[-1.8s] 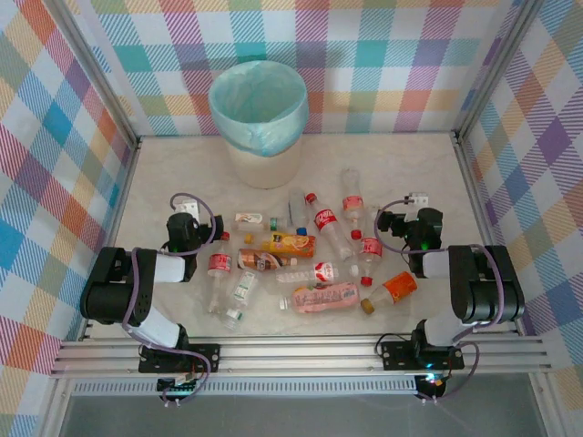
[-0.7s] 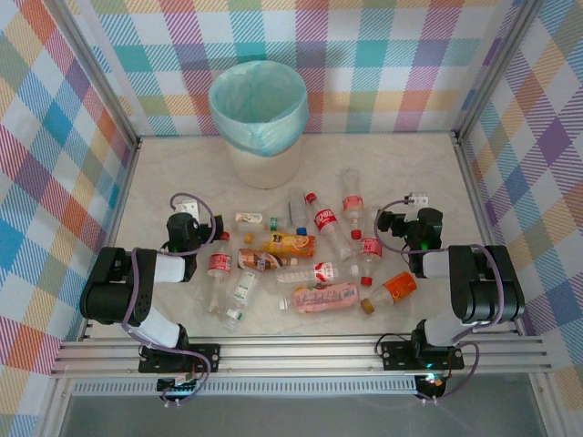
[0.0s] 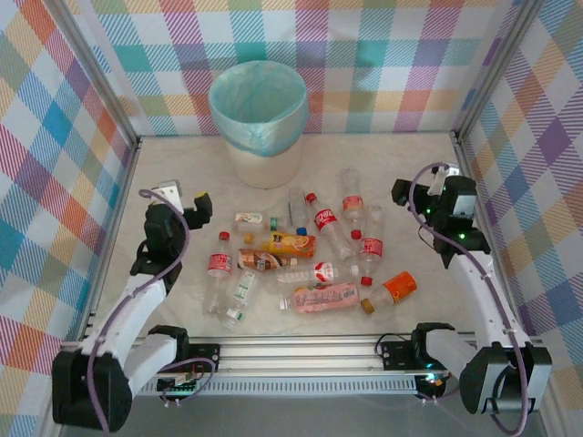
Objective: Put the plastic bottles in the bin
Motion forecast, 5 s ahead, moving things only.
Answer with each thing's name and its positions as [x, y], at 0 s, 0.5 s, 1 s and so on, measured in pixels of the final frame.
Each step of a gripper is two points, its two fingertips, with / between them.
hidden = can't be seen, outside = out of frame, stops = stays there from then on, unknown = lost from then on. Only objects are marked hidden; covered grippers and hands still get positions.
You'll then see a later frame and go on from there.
clear bottle with red label and red cap: [371, 245] [371, 245] [371, 245] [376, 246] [377, 244] [388, 206] [369, 194] [348, 205] [339, 213] [333, 206] [326, 192]
robot's left gripper: [170, 199]/[202, 194] [224, 214]/[250, 219] [290, 214]/[315, 230] [304, 211]/[329, 227] [304, 207]/[330, 224] [307, 169]/[339, 182] [319, 155]/[346, 165] [331, 171]/[353, 183] [332, 175]/[349, 186] [334, 174]/[346, 182] [318, 155]/[333, 162]
robot's right gripper: [399, 183]/[427, 189] [377, 227]/[398, 234] [366, 236]/[390, 244] [364, 241]/[387, 249] [367, 241]/[384, 246] [381, 200]/[398, 203] [353, 193]/[365, 187] [333, 213]/[340, 202] [327, 222]/[331, 209] [325, 220]/[330, 207] [322, 206]/[333, 188]

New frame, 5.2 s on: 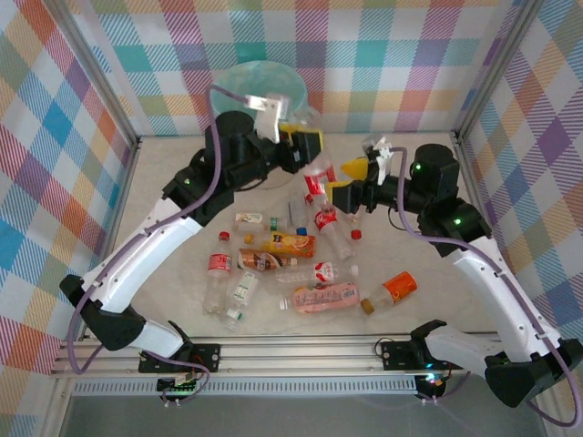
clear bottle with red label and red cap: [315, 160] [288, 78] [255, 66] hidden hidden hidden hidden hidden [257, 126] stops
robot's left gripper: [302, 129]/[319, 134] [263, 48]/[282, 47] [229, 39]/[247, 36] [245, 71]/[264, 70] [243, 89]/[270, 89] [240, 84]/[266, 84] [242, 53]/[272, 55] [320, 141]/[345, 160] [315, 204]/[341, 213] [319, 212]/[345, 218] [314, 208]/[341, 212]
robot's right gripper: [326, 186]/[341, 169] [327, 151]/[347, 139] [307, 146]/[324, 142] [300, 153]/[316, 151] [298, 151]/[314, 149] [298, 145]/[314, 144] [316, 148]/[336, 145] [356, 191]/[380, 193] [364, 215]/[386, 220] [352, 206]/[373, 212] [347, 205]/[366, 210]

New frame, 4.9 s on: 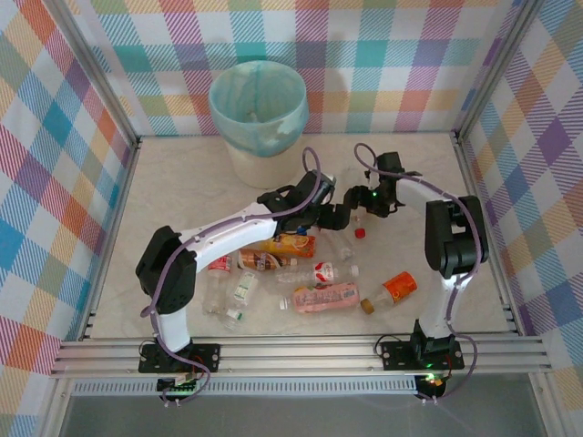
clear bottle with pale red label: [356, 201] [357, 201] [361, 197] [345, 194] [329, 192] [316, 191] [312, 192] [309, 192] [295, 179] [284, 135] [273, 90]
robot's left gripper: [316, 210]/[342, 214] [312, 208]/[339, 211] [312, 202]/[339, 204] [300, 162]/[329, 164] [298, 155]/[324, 158] [298, 162]/[321, 165] [299, 163]/[316, 165] [296, 164]/[311, 166] [279, 155]/[294, 156] [256, 113]/[274, 112] [245, 59]/[262, 55]
robot's right gripper: [347, 205]/[367, 211] [348, 206]/[364, 211] [351, 204]/[365, 208] [346, 196]/[359, 197] [321, 203]/[329, 195] [311, 212]/[318, 201] [306, 214]/[313, 202] [303, 215]/[311, 202] [297, 205]/[309, 189] [296, 165]/[313, 151] [280, 127]/[305, 111]

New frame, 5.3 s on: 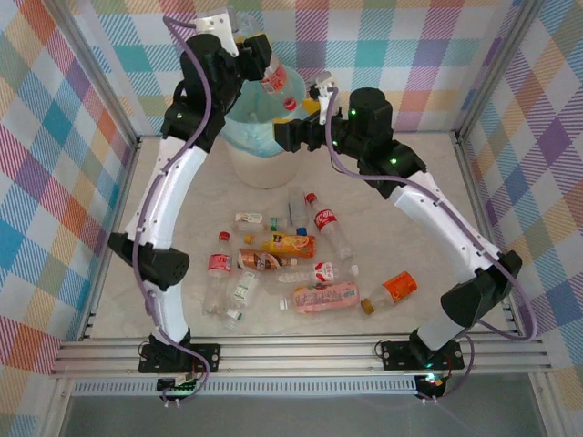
clear bottle with pale red label: [266, 63] [265, 86] [270, 97] [275, 109] stops
robot's left gripper: [242, 40]/[260, 37] [248, 62]/[266, 61] [246, 84]/[264, 82] [240, 94]/[265, 90] [235, 77]/[263, 71] [228, 46]/[259, 42] [301, 139]/[328, 156] [277, 199]/[304, 210] [258, 199]/[287, 208] [250, 197]/[280, 205] [250, 197]/[280, 204]
robot's right gripper: [274, 122]/[302, 105] [277, 130]/[304, 116] [277, 134]/[302, 121] [274, 135]/[299, 123] [273, 130]/[298, 119] [298, 140]/[327, 137] [351, 209]/[379, 214] [334, 255]/[357, 253] [326, 241]/[352, 234] [323, 232]/[346, 225] [325, 236]/[345, 231]

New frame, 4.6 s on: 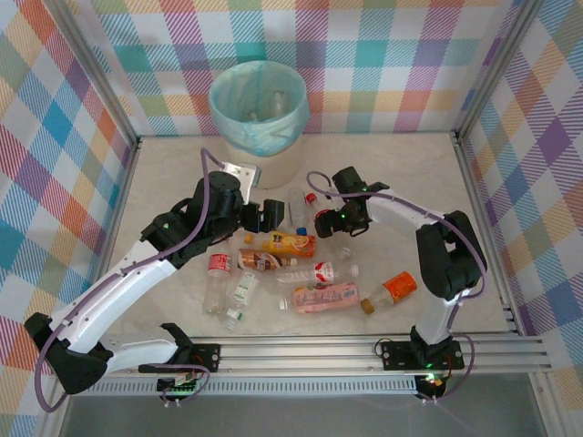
Coca-Cola bottle with red cap: [329, 228] [332, 226] [336, 199] [330, 197] [323, 200] [316, 204] [311, 205] [303, 172] [281, 99] [271, 88] [261, 77]
robot's left gripper: [250, 197]/[280, 204] [250, 197]/[280, 204] [259, 190]/[289, 196] [282, 158]/[304, 157] [289, 158]/[311, 155] [291, 156]/[305, 154] [292, 153]/[300, 151] [279, 120]/[288, 118] [246, 48]/[257, 45] [247, 31]/[258, 28] [231, 31]/[241, 26]
robot's right gripper: [322, 232]/[345, 225] [326, 235]/[343, 230] [330, 212]/[345, 208] [321, 206]/[330, 199] [320, 208]/[329, 201] [309, 218]/[316, 210] [303, 218]/[311, 208] [291, 191]/[307, 172] [295, 140]/[324, 118] [292, 128]/[322, 109] [288, 124]/[315, 115]

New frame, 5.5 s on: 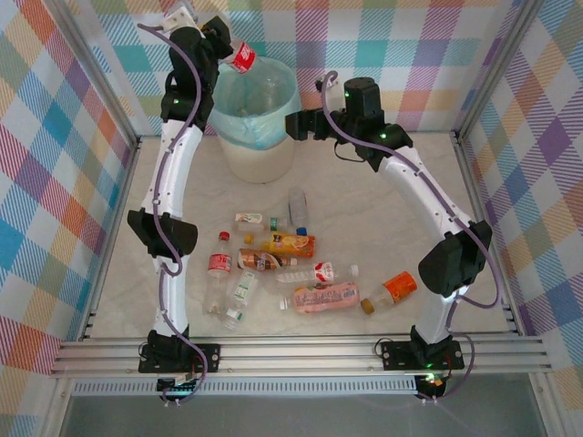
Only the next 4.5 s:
Coca-Cola bottle with red cap: [251, 66] [253, 94] [254, 117] stops
robot's left gripper: [206, 25]/[215, 20] [221, 50]/[230, 47] [239, 90]/[248, 89] [236, 89]/[260, 86] [203, 35]/[233, 29] [239, 102]/[267, 102] [226, 182]/[252, 186] [227, 215]/[252, 220] [223, 215]/[249, 222] [222, 215]/[249, 221]
robot's right gripper: [286, 121]/[312, 114] [283, 128]/[307, 124] [275, 133]/[297, 130] [273, 131]/[295, 128] [273, 135]/[295, 132] [276, 179]/[298, 173] [300, 259]/[311, 237] [318, 282]/[321, 256] [321, 285]/[323, 260] [319, 284]/[320, 264]

